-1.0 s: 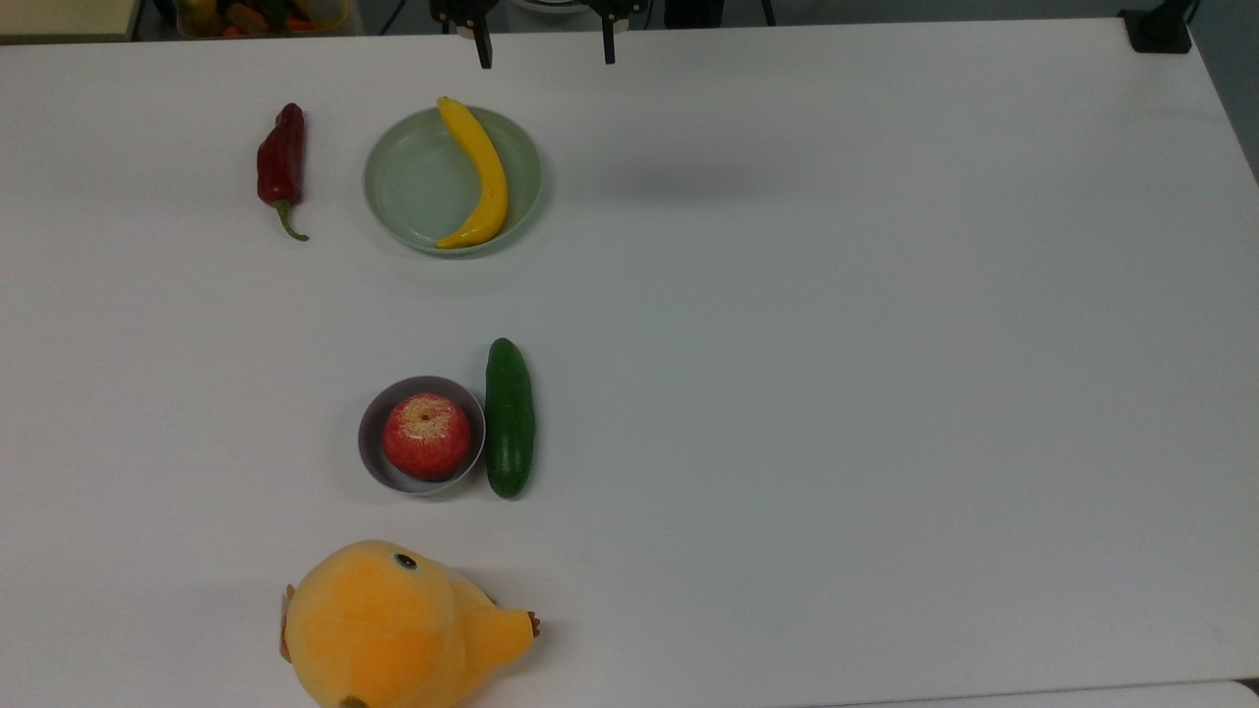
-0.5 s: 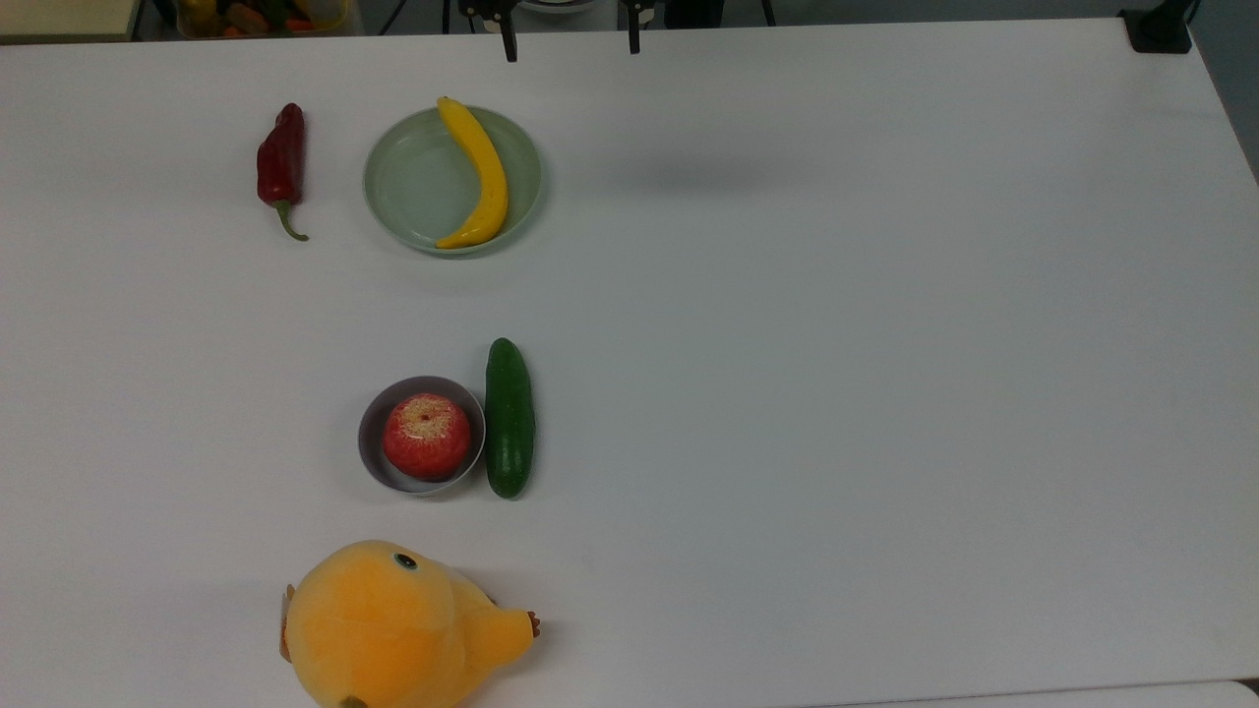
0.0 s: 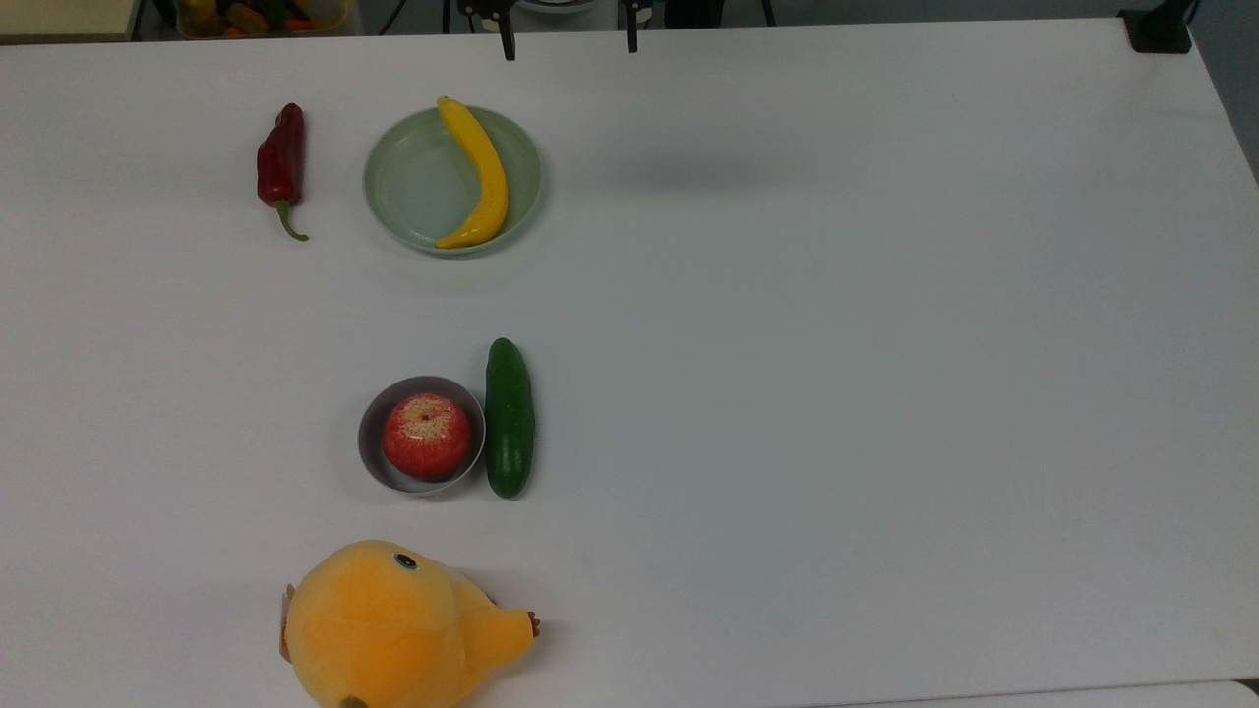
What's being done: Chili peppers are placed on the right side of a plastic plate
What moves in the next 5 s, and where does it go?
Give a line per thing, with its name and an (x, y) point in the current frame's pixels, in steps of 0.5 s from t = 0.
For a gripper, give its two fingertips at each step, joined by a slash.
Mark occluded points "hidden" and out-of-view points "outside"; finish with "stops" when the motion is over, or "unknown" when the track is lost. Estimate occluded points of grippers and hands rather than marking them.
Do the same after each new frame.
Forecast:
gripper: (515, 51)/(624, 44) (512, 45)/(617, 37) (479, 71)/(572, 57) (410, 84)/(498, 74) (295, 99)/(380, 95) (225, 113)/(310, 117) (218, 124)/(300, 129) (221, 146)/(299, 151) (237, 154)/(291, 157) (252, 156)/(284, 157) (281, 148)/(313, 147)

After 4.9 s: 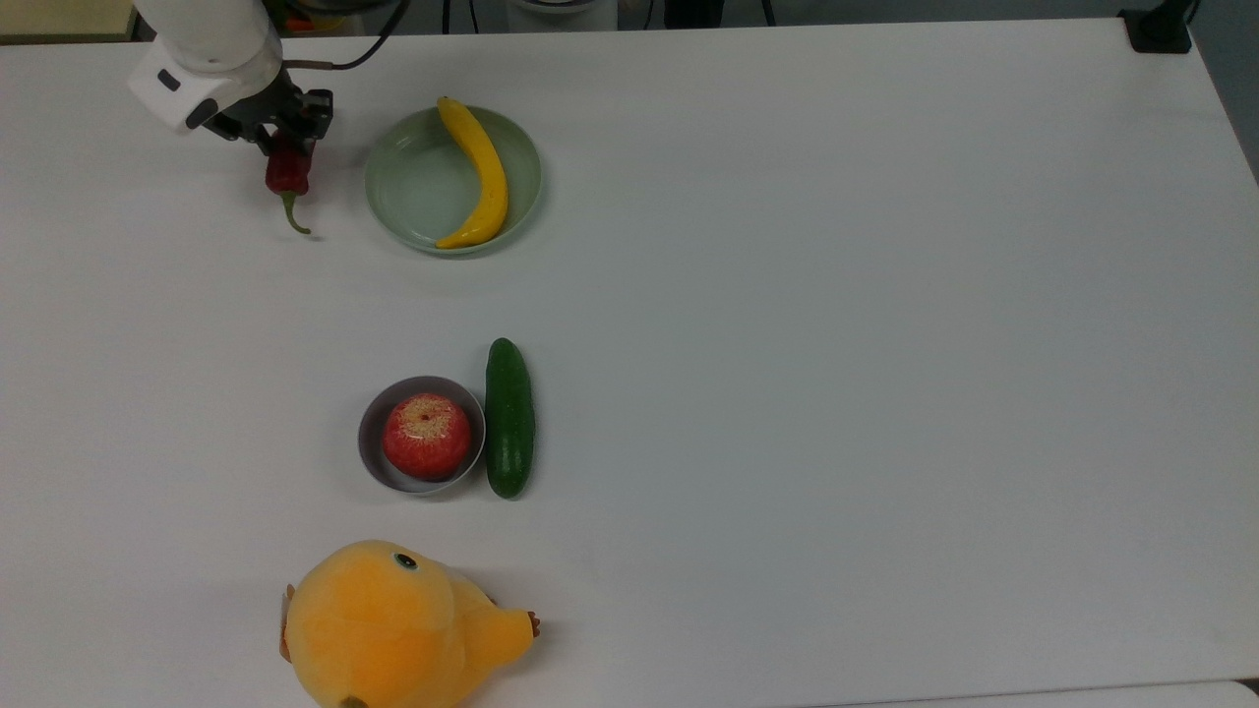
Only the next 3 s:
red chili pepper: (291, 157) (316, 165) (328, 178) stops
gripper: (269, 147)/(301, 146) (294, 154)/(331, 152) (274, 153)/(354, 149) (278, 141)/(364, 139) (301, 32)/(404, 42) outside outside

